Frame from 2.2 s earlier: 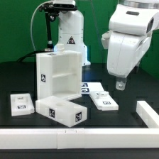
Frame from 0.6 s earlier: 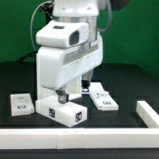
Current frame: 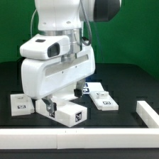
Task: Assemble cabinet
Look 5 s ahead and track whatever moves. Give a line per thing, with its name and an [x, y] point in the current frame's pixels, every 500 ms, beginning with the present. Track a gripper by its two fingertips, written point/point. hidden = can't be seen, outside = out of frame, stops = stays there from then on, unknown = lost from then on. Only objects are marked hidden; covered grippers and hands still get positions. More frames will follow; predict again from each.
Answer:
white rectangular block with hole: [61, 111] [61, 111] [57, 112] [49, 114] [39, 116] [33, 117] stops
white cabinet door with handle: [22, 104] [22, 104] [20, 104] [18, 104] [19, 104] [17, 104] stops
gripper: [53, 110]/[75, 97] [55, 122]/[77, 109] [58, 120]/[74, 111] [50, 124]/[65, 113] [44, 125]/[56, 114] [39, 125]/[47, 113] [36, 128]/[48, 111] [64, 100]/[72, 89] [73, 97]/[77, 89] [99, 90]/[92, 86] [129, 88]/[123, 84]

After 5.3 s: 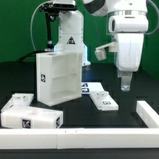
white cabinet door with handle: [104, 101] [104, 101] [104, 101] [104, 101] [104, 101] [104, 101] [105, 101] [119, 97] [126, 96] [125, 97] [124, 97]
gripper: [127, 89]/[122, 85] [124, 93]/[125, 86] [120, 95]/[120, 88] [112, 98]/[111, 90] [110, 99]/[107, 91] [107, 102]/[104, 95] [106, 100]/[105, 97] [123, 92]/[123, 91] [128, 93]/[128, 92] [124, 90]/[124, 87] [123, 76]/[122, 71]

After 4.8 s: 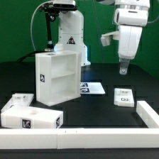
gripper: [123, 74]/[122, 70] [123, 76]/[121, 71] [119, 64]/[118, 59] [115, 64]/[115, 58] [109, 58]/[113, 53] [106, 61]/[103, 53] [109, 61]/[105, 53] [96, 51]/[103, 49] [85, 51]/[100, 50] [80, 53]/[98, 52] [69, 45]/[90, 46]

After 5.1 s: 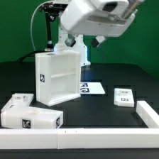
gripper: [71, 46]/[92, 46] [59, 59]/[82, 57] [60, 61]/[84, 59] [53, 62]/[76, 58] [44, 63]/[68, 58] [40, 68]/[66, 63] [42, 71]/[67, 66] [40, 73]/[65, 67] [39, 81]/[62, 74] [36, 81]/[60, 73] [33, 81]/[57, 73]

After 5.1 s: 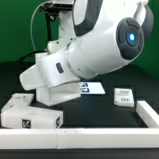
white cabinet body with shelf: [58, 77] [58, 77] [60, 74] [74, 70] [77, 67] [74, 69] [98, 89] [102, 98] [110, 106] [118, 113] [119, 113]
gripper: [33, 81]/[57, 73] [40, 78]/[50, 75] [43, 76]/[46, 75] [59, 64]/[63, 63] [59, 62]/[62, 62] [51, 61]/[55, 61] [66, 76]/[71, 76] [68, 86]/[72, 86] [79, 100]/[84, 100] [85, 110]/[89, 110] [80, 110]/[95, 110]

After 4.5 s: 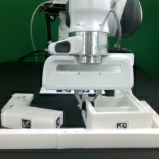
white cabinet body with shelf: [118, 113] [119, 113] [121, 113] [121, 114] [121, 114] [122, 114] [125, 114] [126, 114] stops
gripper: [85, 110]/[89, 110] [80, 110]/[95, 110] [72, 114]/[107, 113] [72, 115]/[107, 114] [84, 115]/[95, 115] [89, 115]/[90, 115] [93, 115]/[95, 115] [88, 115]/[100, 115] [82, 111]/[117, 111] [84, 87]/[119, 85] [92, 86]/[126, 84]

